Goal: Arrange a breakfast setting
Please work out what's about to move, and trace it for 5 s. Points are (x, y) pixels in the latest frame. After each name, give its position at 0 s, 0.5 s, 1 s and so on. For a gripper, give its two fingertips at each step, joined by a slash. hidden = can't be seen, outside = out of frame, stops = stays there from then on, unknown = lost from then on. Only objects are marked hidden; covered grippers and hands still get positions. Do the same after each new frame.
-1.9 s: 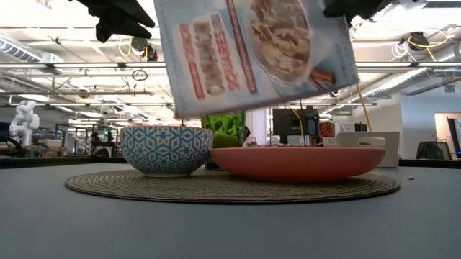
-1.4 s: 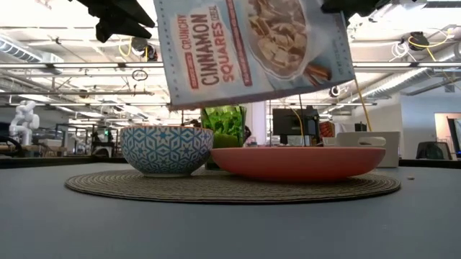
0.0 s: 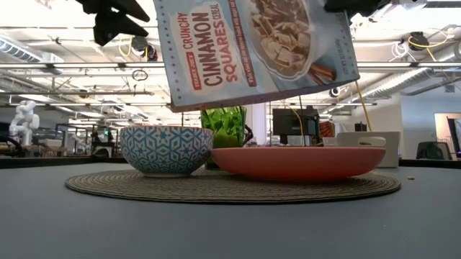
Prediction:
light blue Cinnamon Squares cereal box: (253, 33) (245, 16) (245, 1) hidden hidden hidden hidden hidden hidden hidden hidden
robot's left gripper: (147, 37)/(149, 23) (125, 46)/(125, 31) (121, 42)/(120, 26) (125, 40)/(124, 25) (152, 3)/outside outside outside outside outside outside outside
robot's right gripper: (325, 3)/(317, 16) outside/(309, 5) outside outside outside outside outside outside outside outside outside

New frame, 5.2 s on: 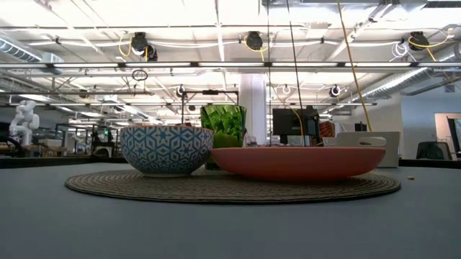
light blue Cinnamon Squares cereal box: hidden hidden hidden hidden hidden hidden hidden hidden hidden (229, 0) (193, 25)

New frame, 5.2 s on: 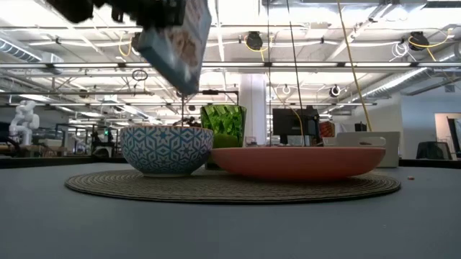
light blue Cinnamon Squares cereal box: (178, 35) (157, 74) (144, 93) (145, 101) (143, 102) (144, 103) stops
robot's left gripper: (170, 25)/(174, 26) (153, 71)/(157, 71) (137, 95)/(142, 95) (140, 111)/(145, 112) (138, 118)/(142, 118) (136, 124)/(140, 125) (136, 125)/(141, 125) (131, 125)/(146, 125) (130, 125)/(147, 125) (132, 122)/(149, 122) (137, 108)/(154, 107)

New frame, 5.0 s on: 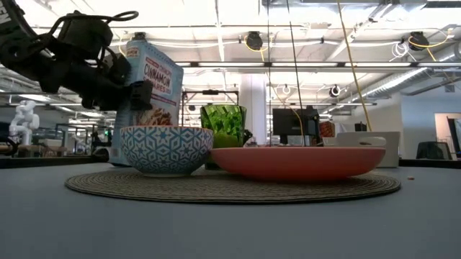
robot's left gripper: (137, 108)/(154, 107) (140, 90)/(157, 88) (140, 78)/(157, 73) (138, 68)/(155, 63) (132, 52)/(148, 43) (129, 43)/(143, 32) (124, 32)/(137, 19) outside outside outside outside

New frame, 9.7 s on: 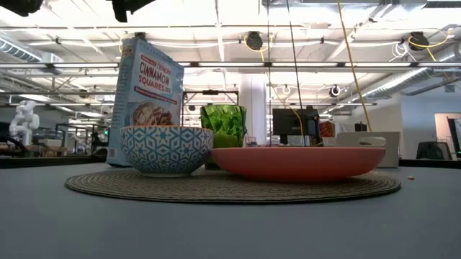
slice of brown bread: hidden hidden (326, 1) (310, 33) (300, 98) (297, 132) (296, 140) (295, 140) (296, 143) (298, 146) hidden
robot's right gripper: outside outside outside (333, 13)/(333, 18) (320, 75)/(321, 79) (313, 105)/(314, 109) (319, 120)/(319, 124) (316, 121)/(317, 125) (316, 117)/(317, 129) (317, 114)/(317, 132) (321, 104)/(319, 121)

